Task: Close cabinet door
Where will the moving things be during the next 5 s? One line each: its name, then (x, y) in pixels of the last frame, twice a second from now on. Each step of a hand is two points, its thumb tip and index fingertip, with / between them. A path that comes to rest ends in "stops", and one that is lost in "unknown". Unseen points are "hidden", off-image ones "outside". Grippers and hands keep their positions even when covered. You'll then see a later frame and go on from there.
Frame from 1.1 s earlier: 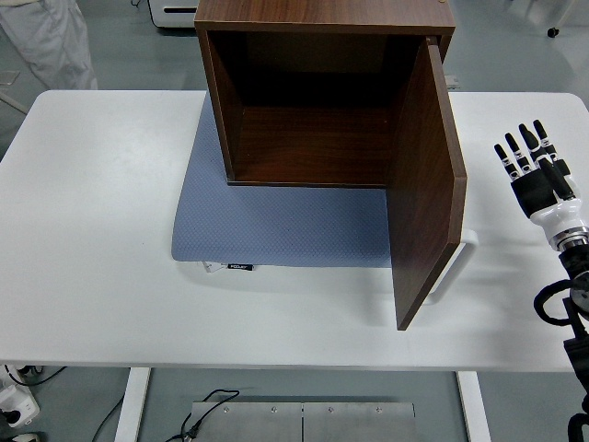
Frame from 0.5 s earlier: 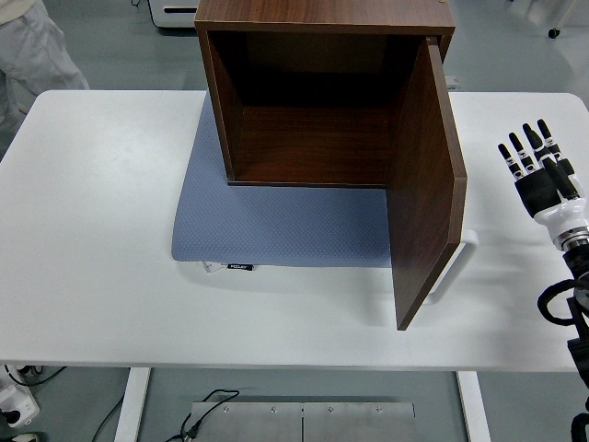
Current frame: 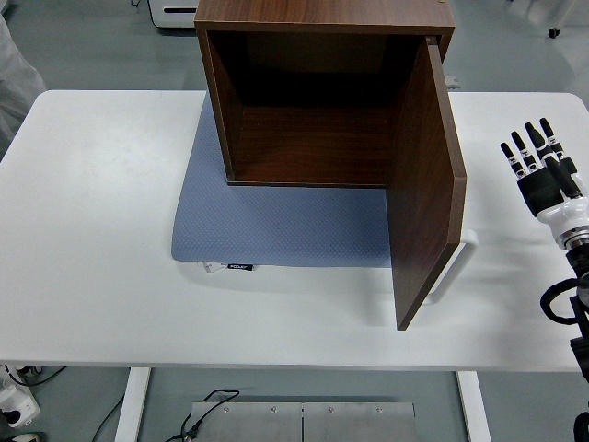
wooden cabinet door with white handle: (424, 187) (424, 187) (424, 187) (424, 187) (424, 187) (424, 187) (424, 187) (424, 187) (424, 187) (410, 185) (386, 178)
black and white robot hand: (549, 157)/(542, 119) (555, 157)/(549, 117) (554, 158)/(549, 118) (559, 163)/(551, 121) (570, 168)/(572, 130) (574, 187)/(583, 145) (565, 222)/(570, 169) (536, 240)/(537, 182) (491, 251)/(488, 185) (450, 253)/(440, 183) (413, 252)/(397, 180)

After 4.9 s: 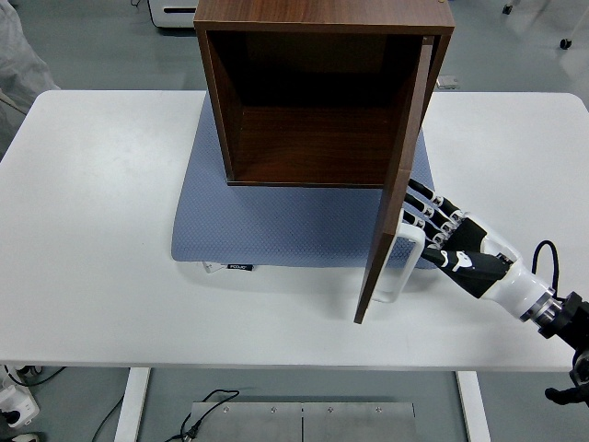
wooden cabinet door with white handle: (395, 182) (359, 167) (338, 150) (327, 138) (322, 127) (322, 116) (324, 107) (326, 105) (332, 103) stops
black and white robot hand: (421, 252)/(407, 180) (387, 250)/(370, 178) (360, 251)/(341, 181) (337, 239)/(316, 172) (328, 212)/(308, 153) (333, 177)/(316, 121) (357, 142)/(346, 100) (369, 134)/(362, 96) (375, 123)/(379, 93) (379, 153)/(371, 103) (403, 184)/(392, 126)

